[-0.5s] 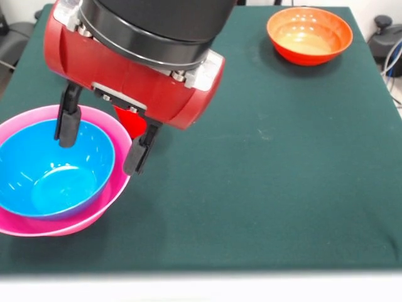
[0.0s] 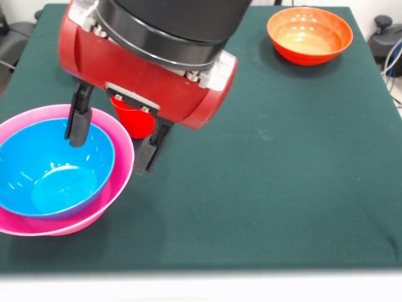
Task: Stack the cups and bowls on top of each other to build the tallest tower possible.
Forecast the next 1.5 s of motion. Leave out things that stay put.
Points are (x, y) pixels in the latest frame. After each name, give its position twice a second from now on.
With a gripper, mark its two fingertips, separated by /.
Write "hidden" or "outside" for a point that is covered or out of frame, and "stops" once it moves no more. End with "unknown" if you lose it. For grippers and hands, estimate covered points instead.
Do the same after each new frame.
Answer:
gripper: (136, 237)/(88, 217) (161, 227)/(113, 206) (181, 165)/(132, 137) (275, 47)/(231, 10)

